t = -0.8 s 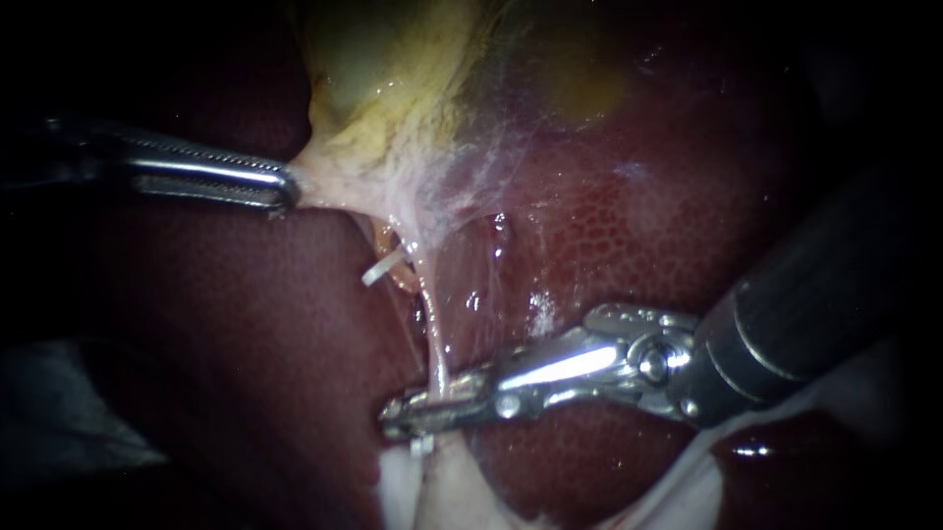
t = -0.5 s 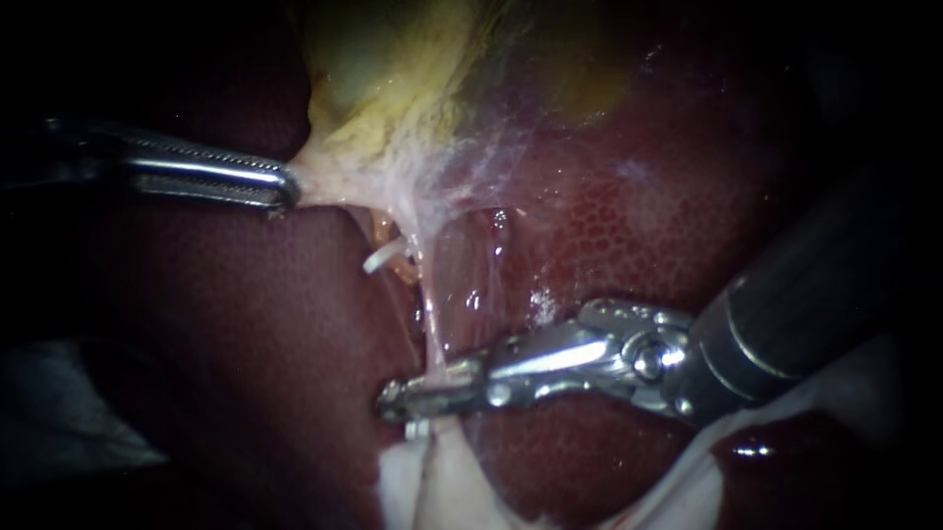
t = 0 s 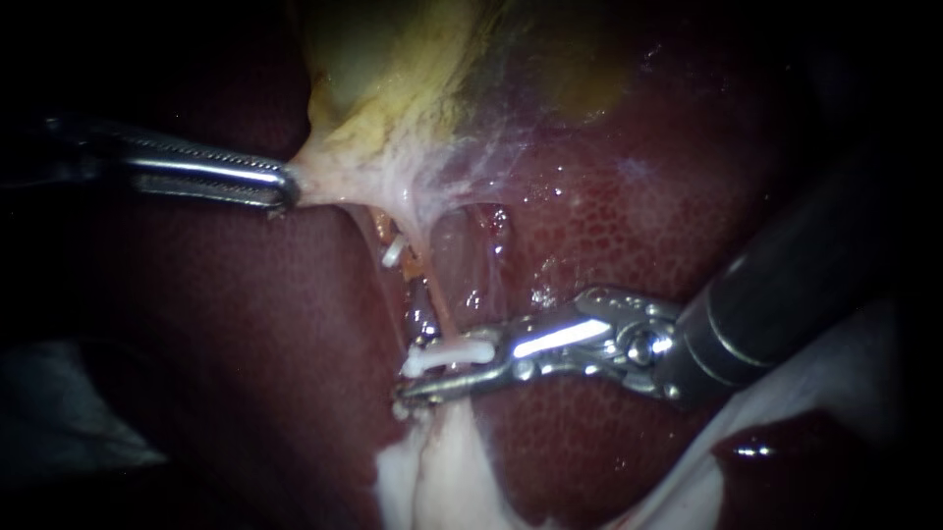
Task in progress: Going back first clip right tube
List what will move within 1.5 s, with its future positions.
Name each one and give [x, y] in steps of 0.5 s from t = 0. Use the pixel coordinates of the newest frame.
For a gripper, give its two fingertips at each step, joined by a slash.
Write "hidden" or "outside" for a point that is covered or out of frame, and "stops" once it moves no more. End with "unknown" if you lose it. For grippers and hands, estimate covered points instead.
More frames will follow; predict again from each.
right gripper: [415, 346]/[395, 395] [424, 336]/[404, 387] [493, 300]/[480, 369] [561, 263]/[556, 351]

